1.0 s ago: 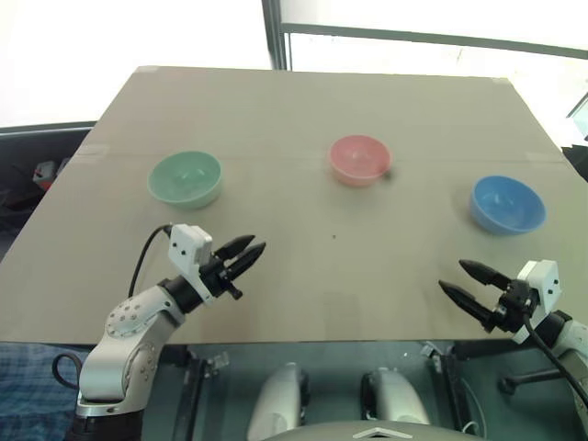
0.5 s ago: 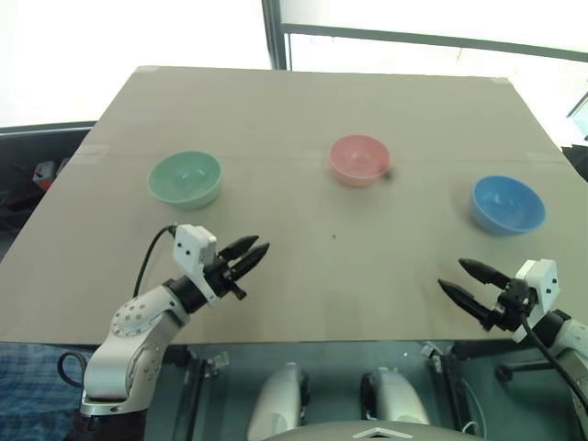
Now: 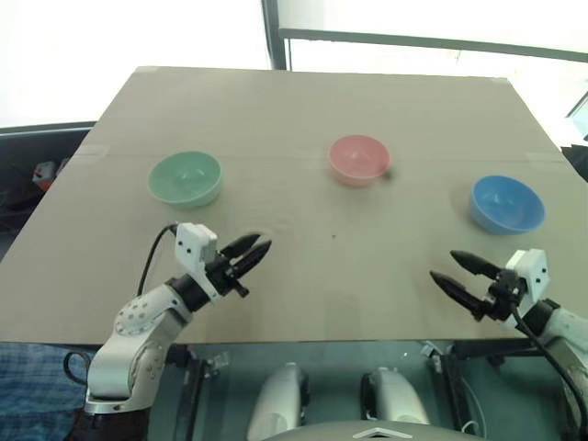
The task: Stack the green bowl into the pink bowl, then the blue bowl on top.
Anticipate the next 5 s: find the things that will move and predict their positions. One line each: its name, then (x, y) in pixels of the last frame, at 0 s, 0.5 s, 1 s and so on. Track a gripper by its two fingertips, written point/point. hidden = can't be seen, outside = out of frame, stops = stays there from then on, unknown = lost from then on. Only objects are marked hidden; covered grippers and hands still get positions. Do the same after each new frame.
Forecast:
pink bowl: (359, 161) (356, 160) (352, 159) (353, 161) (356, 191) (363, 216) (365, 221) (368, 226) stops
green bowl: (185, 180) (181, 181) (176, 183) (173, 184) (173, 184) (174, 183) (176, 181) (179, 179) (179, 179) (186, 179) (180, 180)
left gripper: (261, 234)/(272, 241) (262, 221)/(273, 229) (262, 225)/(273, 233) (262, 229)/(273, 238) (260, 229)/(271, 239) (255, 222)/(266, 233) (242, 202)/(255, 212) (228, 181)/(243, 191) (206, 176)/(224, 185) (187, 186)/(199, 192) (198, 180)/(214, 186)
right gripper: (450, 252)/(429, 272) (408, 211)/(391, 230) (366, 183)/(353, 200) (341, 178)/(332, 189) (351, 215)/(342, 225) (368, 231)/(358, 247) (388, 206)/(377, 235) (409, 180)/(397, 224) (419, 176)/(404, 221) (415, 181)/(401, 226) (416, 181)/(401, 227)

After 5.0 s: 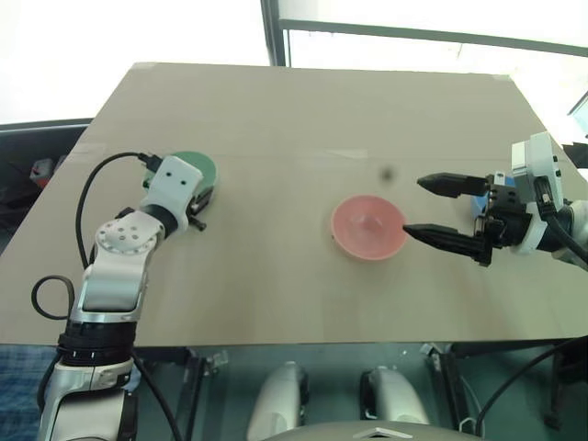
green bowl: (180, 180) (194, 175) (212, 169) (317, 144) (360, 200) (377, 222) stops
blue bowl: (507, 205) (507, 205) (507, 205) (507, 205) (507, 205) (507, 205) (507, 205) (511, 206) (521, 208) (422, 149) (364, 218)
left gripper: (198, 180)/(214, 186) (216, 181)/(231, 187) (236, 178)/(246, 182) (333, 170)/(338, 177) (377, 211)/(376, 228) (384, 199)/(382, 233) (352, 191)/(355, 221) (337, 187)/(343, 216) (324, 177)/(332, 206) (269, 186)/(277, 211) (245, 197)/(254, 220)
right gripper: (416, 181)/(401, 227) (415, 182)/(401, 227) (415, 183)/(401, 228) (417, 183)/(402, 228) (418, 186)/(402, 231) (436, 183)/(414, 223) (474, 194)/(447, 219) (493, 219)/(474, 233) (493, 221)/(487, 230) (413, 179)/(401, 190) (365, 205)/(358, 239)

